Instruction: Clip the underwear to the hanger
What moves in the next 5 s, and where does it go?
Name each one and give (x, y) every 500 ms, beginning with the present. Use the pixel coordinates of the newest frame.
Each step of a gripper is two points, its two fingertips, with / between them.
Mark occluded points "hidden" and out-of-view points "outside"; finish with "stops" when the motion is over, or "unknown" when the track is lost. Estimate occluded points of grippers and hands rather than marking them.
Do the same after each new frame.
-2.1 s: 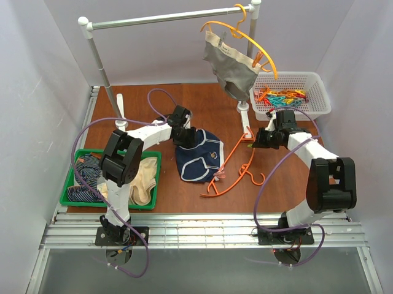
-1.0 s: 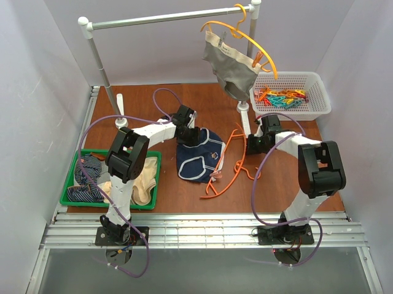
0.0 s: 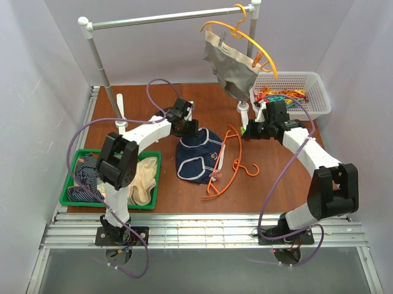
green clothespin: (243, 131) (228, 144) (221, 160) (217, 167) (217, 167) hidden hidden (219, 171) (218, 169) (219, 154) (220, 144)
left gripper: (193, 137)/(198, 134) (207, 146)/(210, 143) (212, 164)/(215, 160) (214, 170)/(217, 167) (216, 171)/(218, 168) (217, 172)/(219, 170) (218, 171)/(220, 170) (218, 171)/(220, 169) (217, 168)/(219, 166) (218, 153)/(220, 151) (219, 144)/(221, 141)
right gripper: (241, 135)/(242, 138) (230, 149)/(231, 152) (222, 163)/(224, 166) (219, 169)/(220, 172) (219, 169)/(220, 172) (219, 171)/(221, 173) (219, 171)/(221, 174) (220, 173)/(222, 176) (224, 164)/(227, 169) (224, 152)/(227, 157) (224, 145)/(226, 149)

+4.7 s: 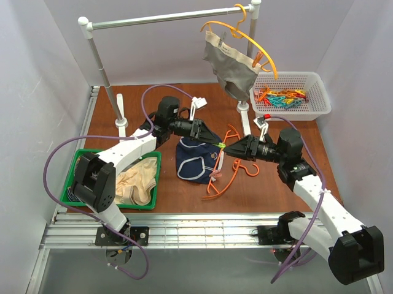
green clothespin: (220, 145) (220, 144) (219, 142) (218, 142) (217, 142) (217, 142) (217, 141) (215, 143) (227, 151) (230, 159) (227, 151)
left gripper: (219, 145)/(222, 142) (219, 143)/(221, 141) (218, 141)/(221, 139) (218, 141)/(220, 138) (218, 140)/(220, 138) (217, 140)/(220, 137) (217, 139)/(220, 137) (219, 142)/(222, 139) (209, 136)/(212, 133) (212, 148)/(216, 145) (216, 163)/(220, 159)
right gripper: (223, 148)/(225, 153) (224, 144)/(226, 147) (224, 139)/(226, 142) (221, 138)/(223, 141) (219, 139)/(220, 142) (218, 138)/(219, 141) (218, 138)/(219, 140) (218, 142)/(219, 145) (228, 150)/(229, 153) (231, 157)/(232, 160) (228, 149)/(228, 152)

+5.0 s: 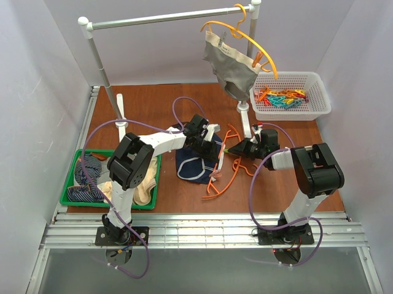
orange plastic hanger: (230, 164) (230, 164) (230, 164) (229, 165) (230, 165) (230, 165) (230, 165) (229, 166) (225, 167) (204, 120) (177, 60)
navy underwear with white trim: (200, 156) (200, 156) (200, 156) (201, 156) (200, 156) (200, 156) (200, 156) (199, 156) (196, 158) (192, 136) (185, 89)
green clothespin: (227, 151) (225, 151) hidden hidden (227, 154) (225, 153) (225, 153) (224, 153) (220, 155) (196, 111) (170, 56)
left gripper: (216, 163)/(220, 159) (219, 166)/(222, 162) (218, 165)/(222, 162) (218, 165)/(222, 162) (219, 166)/(223, 162) (222, 162)/(228, 155) (234, 198)/(245, 185) (228, 203)/(238, 193) (224, 199)/(230, 193) (206, 140)/(209, 136) (185, 77)/(187, 74)
right gripper: (228, 149)/(228, 152) (226, 149)/(227, 152) (225, 149)/(225, 152) (225, 149)/(226, 152) (224, 148)/(228, 156) (239, 136)/(243, 140) (251, 143)/(258, 151) (253, 149)/(261, 155) (254, 148)/(262, 155) (263, 135)/(272, 144) (265, 136)/(273, 144)

